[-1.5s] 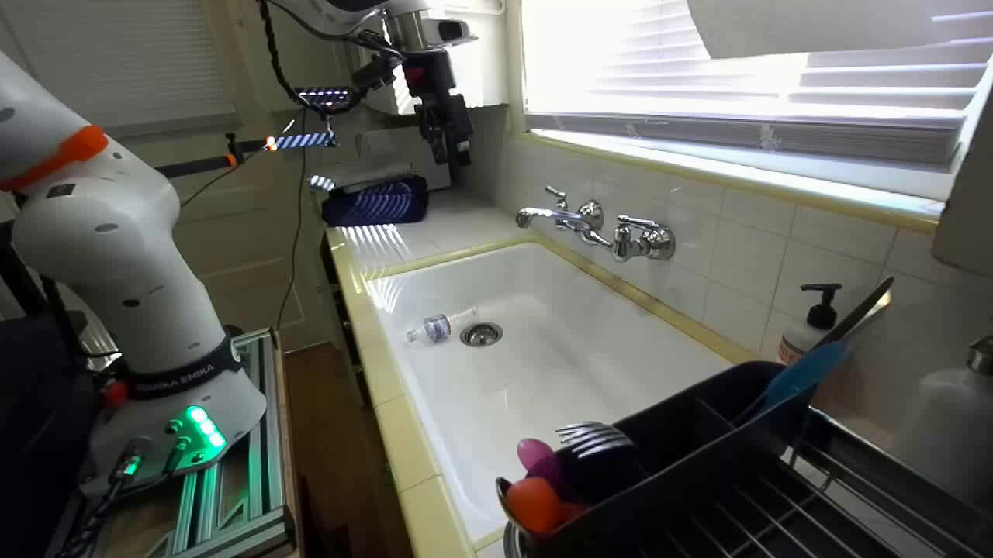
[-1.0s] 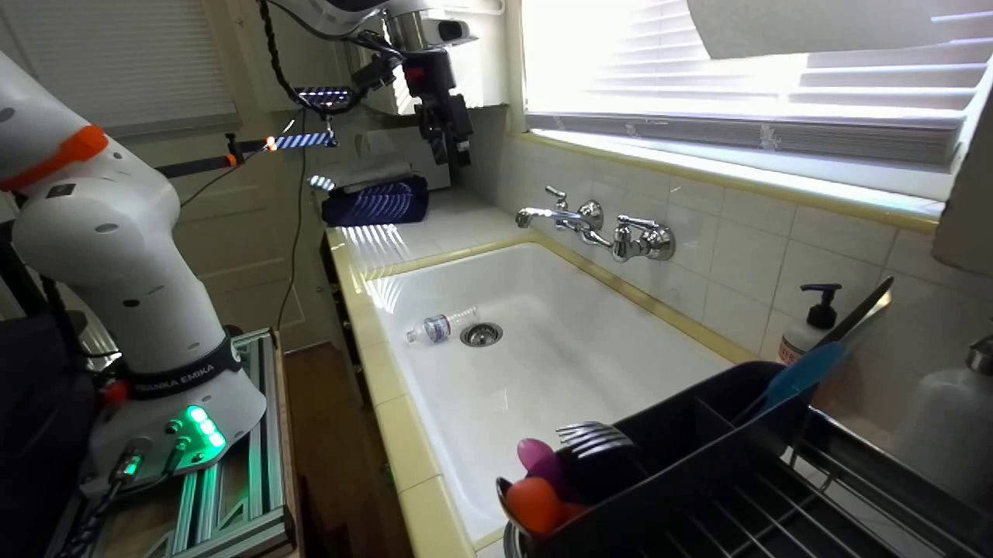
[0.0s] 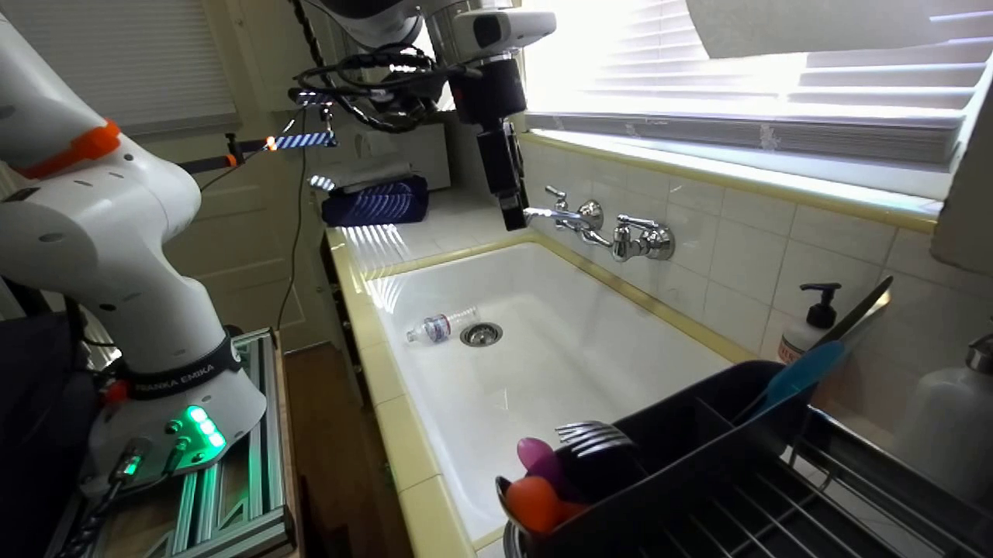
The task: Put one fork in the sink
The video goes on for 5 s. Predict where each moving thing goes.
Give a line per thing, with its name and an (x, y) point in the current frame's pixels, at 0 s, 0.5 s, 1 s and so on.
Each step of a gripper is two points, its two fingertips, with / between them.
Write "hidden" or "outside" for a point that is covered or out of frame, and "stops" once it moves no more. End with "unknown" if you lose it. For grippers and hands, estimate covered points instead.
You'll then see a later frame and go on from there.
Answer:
gripper: (518, 228)/(521, 211) (521, 232)/(523, 215) (549, 271)/(547, 251) (607, 339)/(577, 308) (621, 351)/(586, 319) (629, 413)/(576, 362) (630, 473)/(569, 405) (642, 474)/(585, 413) (636, 466)/(589, 415) (624, 457)/(595, 425) (639, 474)/(584, 414)

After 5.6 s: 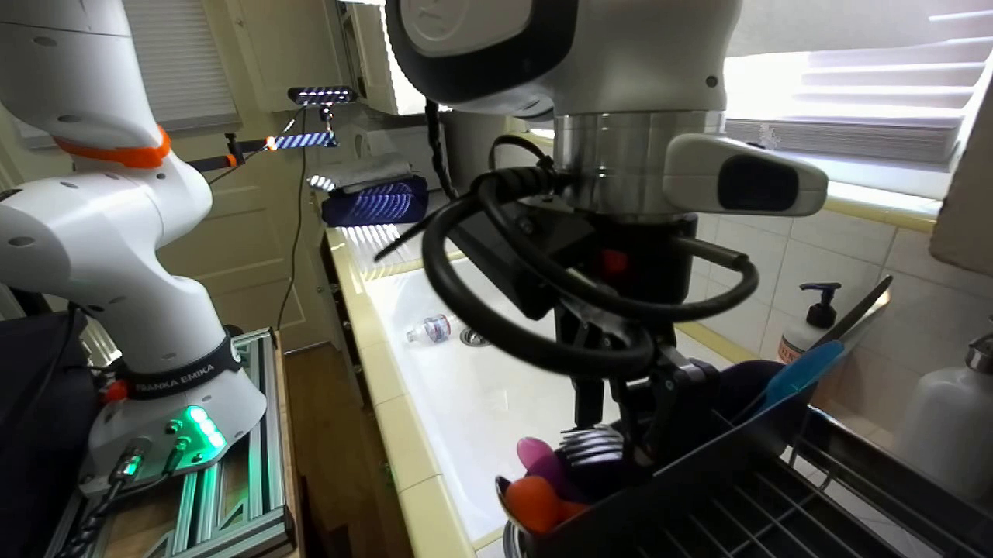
gripper: (634, 483)/(587, 428) (618, 467)/(595, 440) (628, 444)/(606, 418) (656, 400)/(631, 378) (665, 368)/(639, 348) (674, 350)/(646, 327) (642, 408)/(615, 334) (563, 485)/(589, 374) (544, 495)/(589, 383) (584, 495)/(625, 378) (588, 492)/(624, 378)

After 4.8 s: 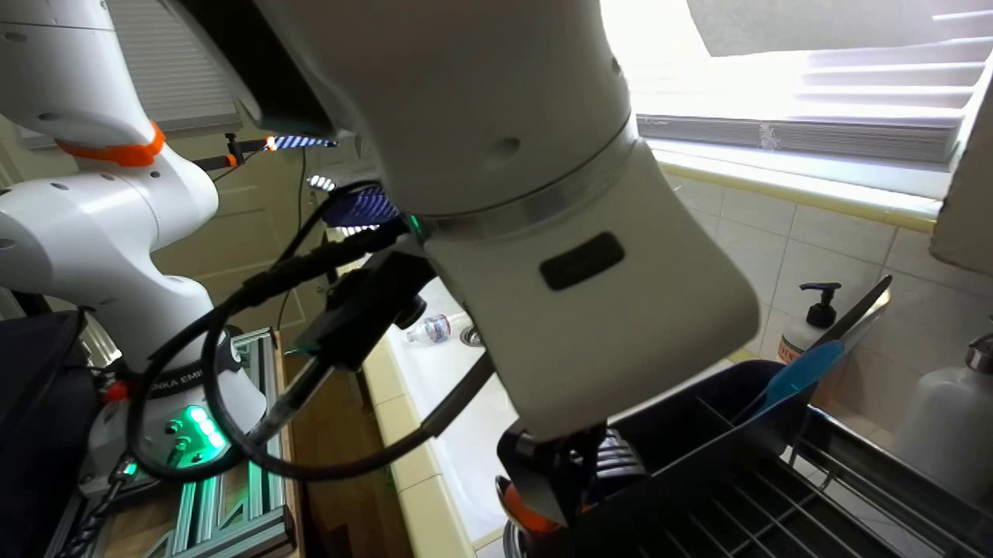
silver fork: (627, 482) (627, 482) (627, 482) (628, 478) (628, 475) (626, 474) (624, 472) (624, 468) (619, 456) (615, 443) (613, 443)
gripper: (588, 492)/(625, 376) (588, 492)/(622, 381) (595, 488)/(626, 379) (611, 474)/(637, 368) (617, 454)/(639, 355) (609, 483)/(633, 375) (582, 472)/(606, 371) (587, 458)/(611, 361) (596, 435)/(610, 366) (595, 429)/(600, 398) (595, 434)/(601, 386)

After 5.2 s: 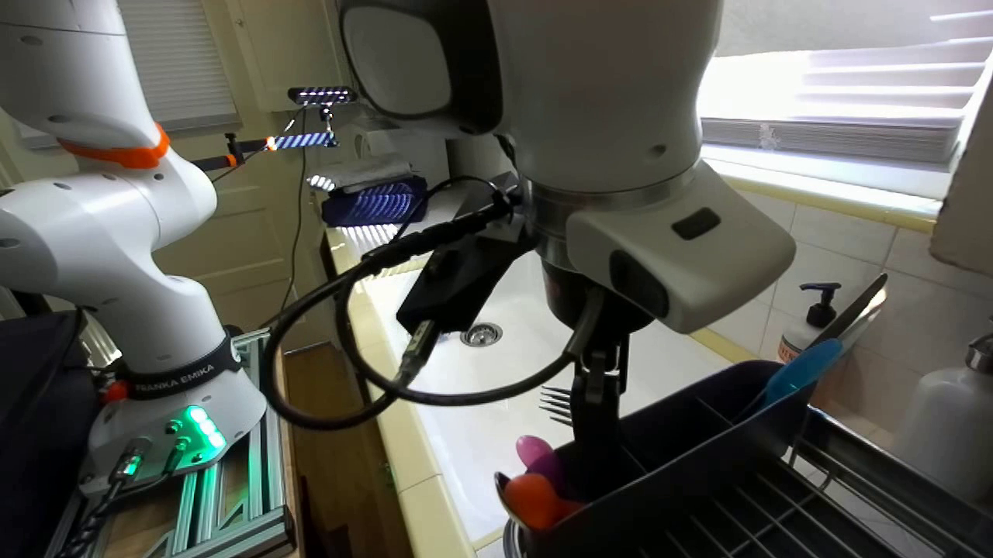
gripper: (597, 438)/(603, 373) (598, 435)/(600, 412) (603, 438)/(604, 425) (621, 436)/(620, 404) (627, 424)/(626, 406) (616, 456)/(614, 382) (588, 445)/(592, 373) (601, 410)/(602, 391) (602, 399)/(602, 395) (578, 423)/(583, 369) (570, 402)/(571, 386)

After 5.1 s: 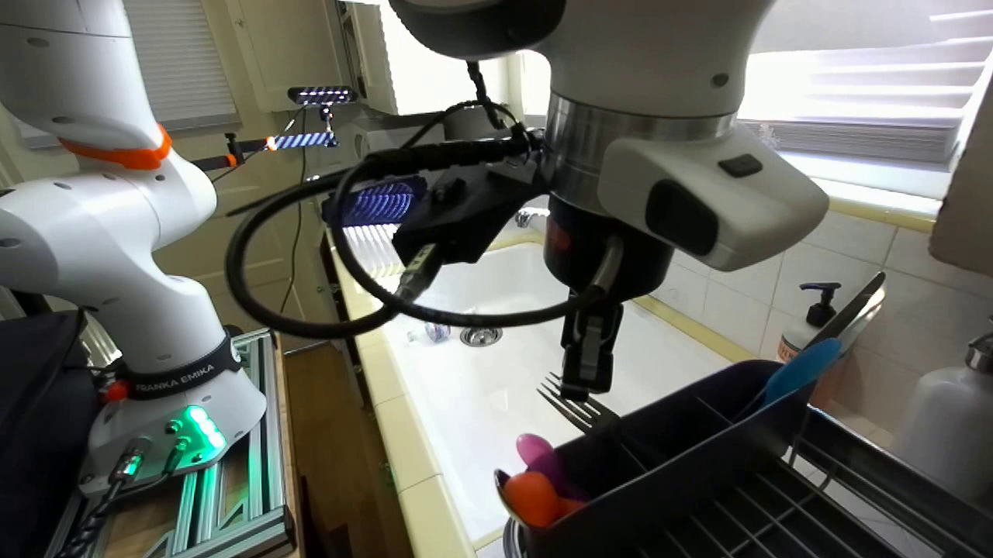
silver fork: (614, 436) (613, 427) (612, 405) (614, 380) (609, 353) (601, 353) (622, 409) (624, 435) stops
gripper: (570, 400)/(571, 390) (566, 393)/(567, 386) (564, 370)/(565, 364) (574, 343)/(574, 337) (579, 312)/(578, 306) (580, 306)/(579, 300) (584, 334)/(583, 328) (598, 426)/(597, 418) (643, 447)/(632, 384) (627, 440)/(630, 351) (589, 422)/(606, 346)

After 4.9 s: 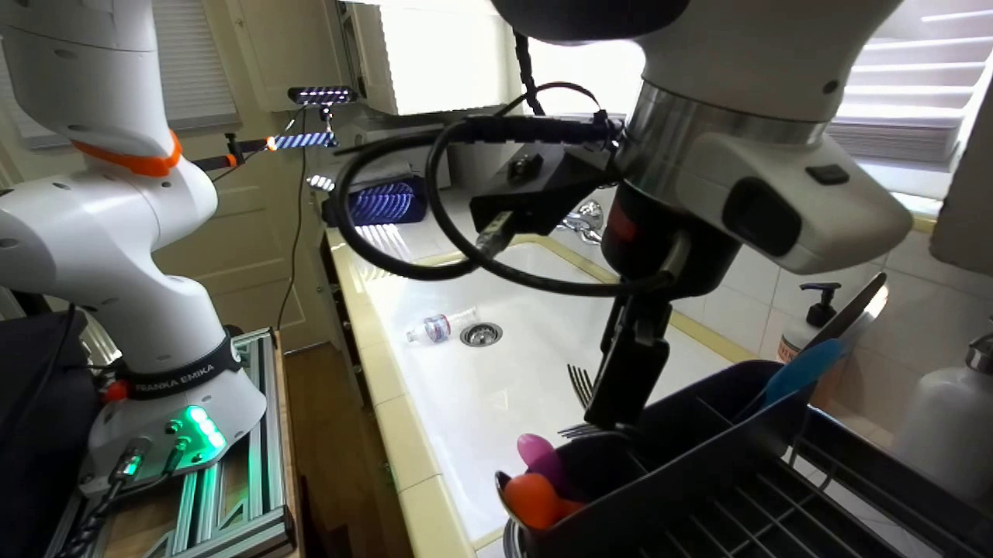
silver fork: (621, 437) (626, 424) (628, 417) (617, 404) (598, 385) (579, 319) (577, 220) (566, 221) (554, 297) (570, 342) (580, 372)
gripper: (597, 424)/(612, 344) (585, 414)/(597, 369) (594, 406)/(596, 399) (593, 391)/(593, 387) (569, 382)/(569, 378) (554, 315)/(552, 312) (564, 199)/(562, 198) (555, 203)/(552, 203) (546, 302)/(544, 300) (565, 350)/(563, 348) (571, 382)/(569, 380)

